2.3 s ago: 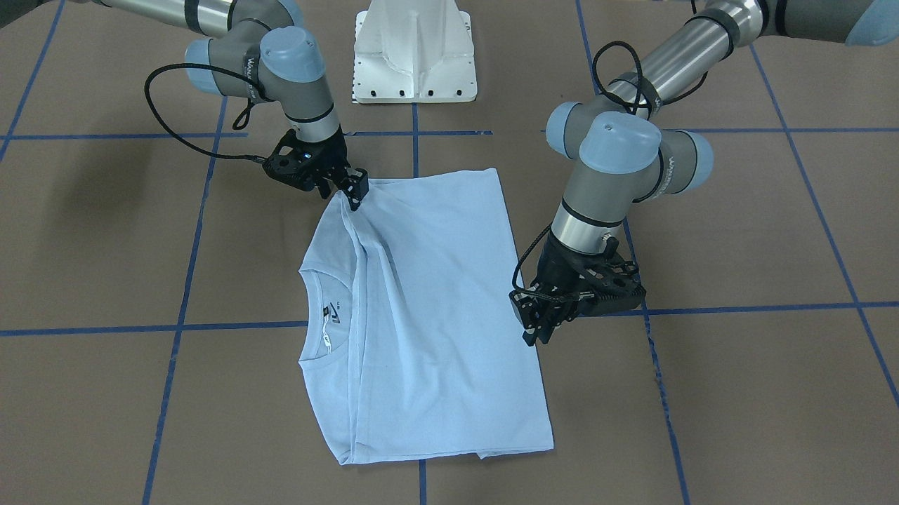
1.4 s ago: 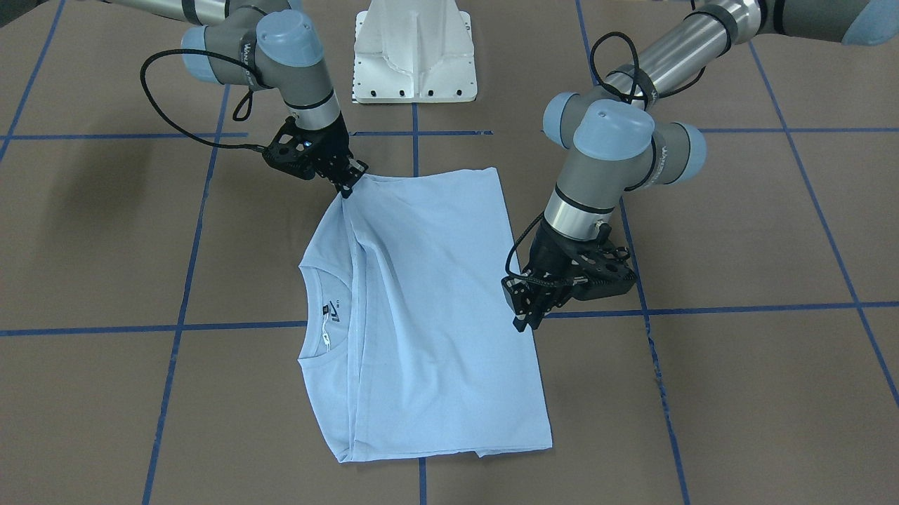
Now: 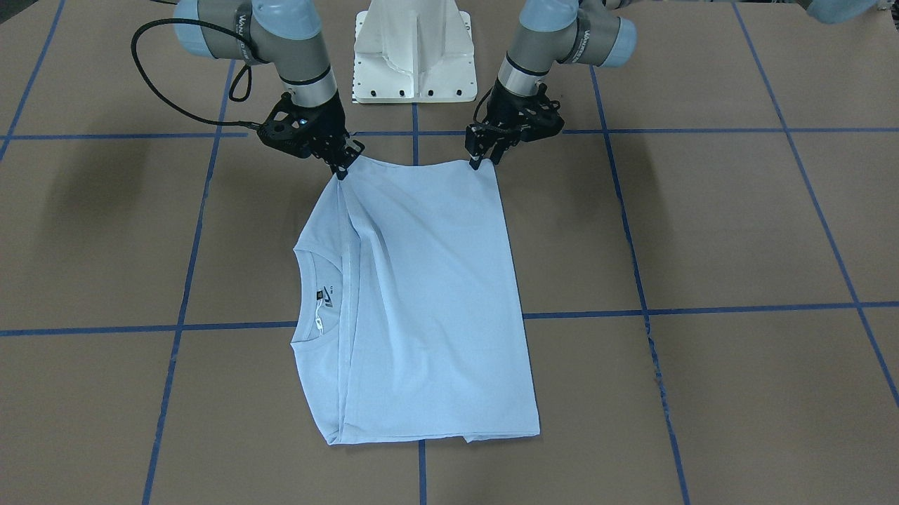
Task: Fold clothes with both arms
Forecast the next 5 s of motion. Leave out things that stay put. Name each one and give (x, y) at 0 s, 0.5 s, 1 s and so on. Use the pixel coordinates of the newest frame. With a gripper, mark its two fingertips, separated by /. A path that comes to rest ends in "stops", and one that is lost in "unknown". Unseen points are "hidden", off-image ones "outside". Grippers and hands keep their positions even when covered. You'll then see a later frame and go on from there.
light blue T-shirt: (416, 306) (416, 306) (416, 306) (416, 306) (409, 286) (402, 263) (395, 241) (394, 254) (394, 273) (392, 283) (390, 294)
robot's left gripper: (492, 165)/(473, 169) (494, 165)/(475, 170) (492, 165)/(477, 169) (479, 163)/(479, 163) (474, 148)/(474, 148) (464, 72)/(464, 72) (465, 112)/(465, 112) (489, 215)/(489, 215) (511, 326)/(504, 327) (556, 367)/(524, 370) (628, 325)/(597, 323)
robot's right gripper: (343, 177)/(341, 176) (342, 178)/(339, 177) (341, 177)/(339, 177) (341, 177)/(339, 176) (333, 165)/(331, 164) (319, 99)/(317, 99) (314, 148)/(312, 147) (308, 229)/(306, 228) (314, 331)/(311, 330) (277, 393)/(239, 377) (147, 383)/(95, 365)

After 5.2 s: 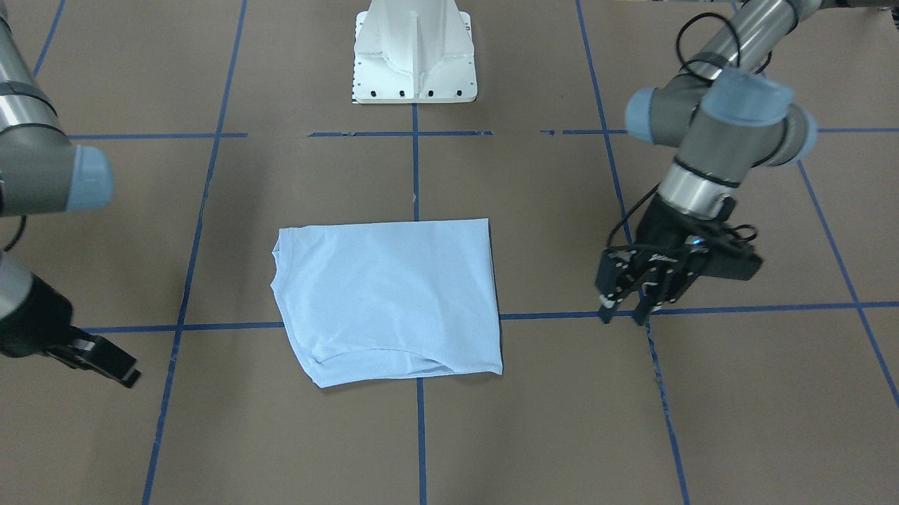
robot's left gripper: (717, 304)/(677, 298) outside/(897, 231) outside outside outside outside outside stops
robot's right gripper: (63, 359)/(3, 346) outside outside outside outside outside stops

